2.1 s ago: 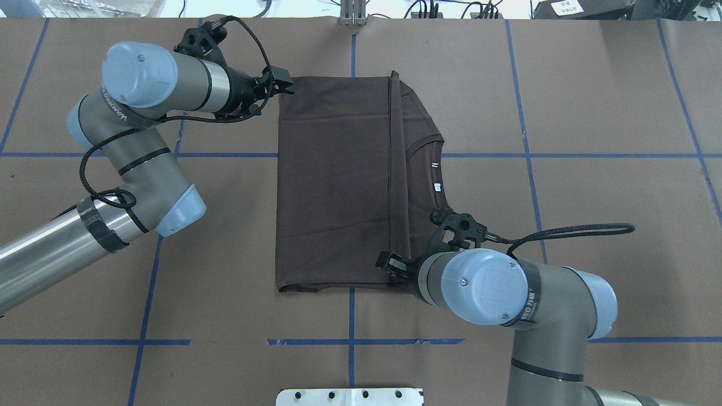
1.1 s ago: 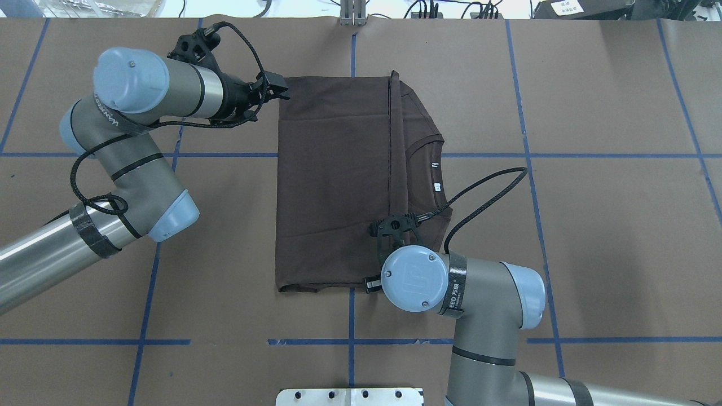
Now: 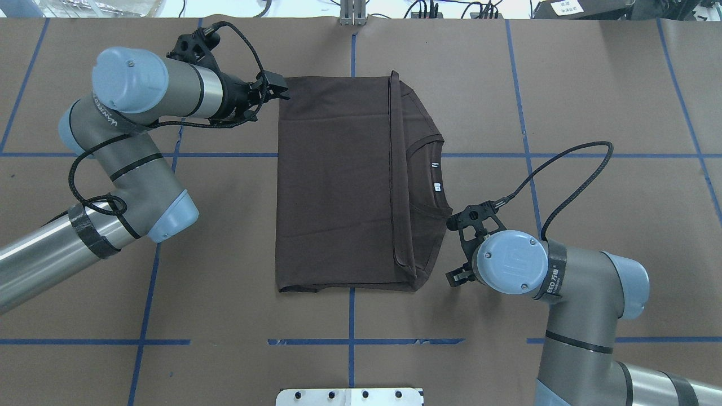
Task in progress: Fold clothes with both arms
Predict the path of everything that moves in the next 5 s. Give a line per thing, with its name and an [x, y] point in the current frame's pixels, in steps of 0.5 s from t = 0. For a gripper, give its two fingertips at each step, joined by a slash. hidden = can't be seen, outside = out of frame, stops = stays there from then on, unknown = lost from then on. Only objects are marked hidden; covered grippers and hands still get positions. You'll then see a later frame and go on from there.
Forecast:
robot's right gripper: [463, 274]/[503, 258] [422, 253]/[463, 237] [397, 252]/[437, 237] [393, 267]/[432, 253] [407, 266]/[447, 251] [455, 262]/[494, 245] [460, 262]/[501, 247] [420, 264]/[461, 274] [407, 262]/[434, 282] [410, 254]/[435, 273] [411, 255]/[434, 272]

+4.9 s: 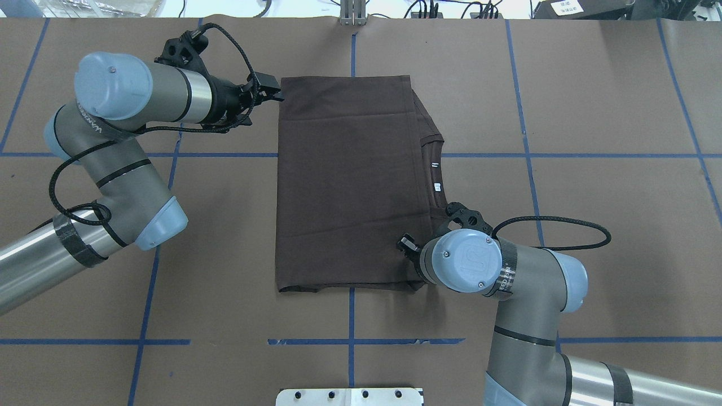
dark brown T-shirt: [354, 183] [354, 183] [353, 183] [353, 183] [354, 184] [355, 185] [355, 185] [355, 185] [355, 186] [356, 189] [357, 216]
robot's left gripper: [251, 119]/[280, 97] [250, 119]/[280, 97] [250, 120]/[279, 97] [260, 175]/[288, 149] [267, 257]/[294, 231] [267, 279]/[293, 257] [271, 288]/[294, 269] [274, 293]/[293, 277] [284, 287]/[288, 284] [287, 283]/[288, 282] [278, 301]/[279, 301]
robot's right gripper: [411, 255]/[434, 273] [415, 259]/[428, 269] [415, 263]/[417, 264] [414, 260]/[415, 261] [417, 260]/[419, 261] [418, 260]/[419, 261] [418, 260]/[420, 261] [418, 260]/[419, 262] [417, 261]/[419, 262] [417, 262]/[419, 263] [432, 276]/[434, 278]

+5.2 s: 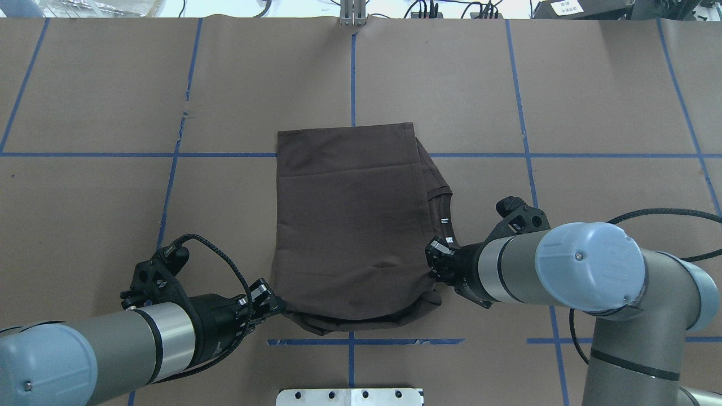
dark brown T-shirt: [357, 228] [359, 193] [362, 186] [359, 179] [349, 169] stops
robot's left gripper: [282, 298]/[283, 297] [287, 213]/[288, 213] [272, 165]/[273, 165] [274, 131]/[275, 131] [244, 87]/[267, 81] [251, 123]/[283, 110] [292, 185]/[298, 183] [281, 202]/[282, 202] [275, 209]/[275, 209] [258, 214]/[258, 214] [201, 199]/[201, 198]
robot's right gripper: [434, 270]/[436, 272] [430, 196]/[431, 198] [421, 159]/[422, 161] [404, 132]/[406, 134] [395, 79]/[409, 93] [413, 79]/[443, 108] [432, 90]/[461, 119] [433, 91]/[463, 120] [432, 93]/[462, 122] [436, 99]/[466, 127] [502, 128]/[536, 150]

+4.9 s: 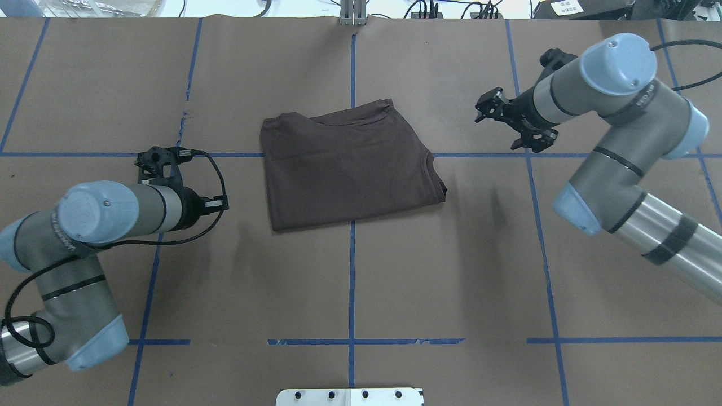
robot's left gripper: [217, 205]/[217, 205] [132, 171]/[132, 171] [7, 122]/[10, 123] outside outside outside outside outside outside outside outside
robot's right gripper: [482, 122]/[515, 146] [598, 138]/[637, 150] [708, 135]/outside outside outside outside outside outside outside outside outside

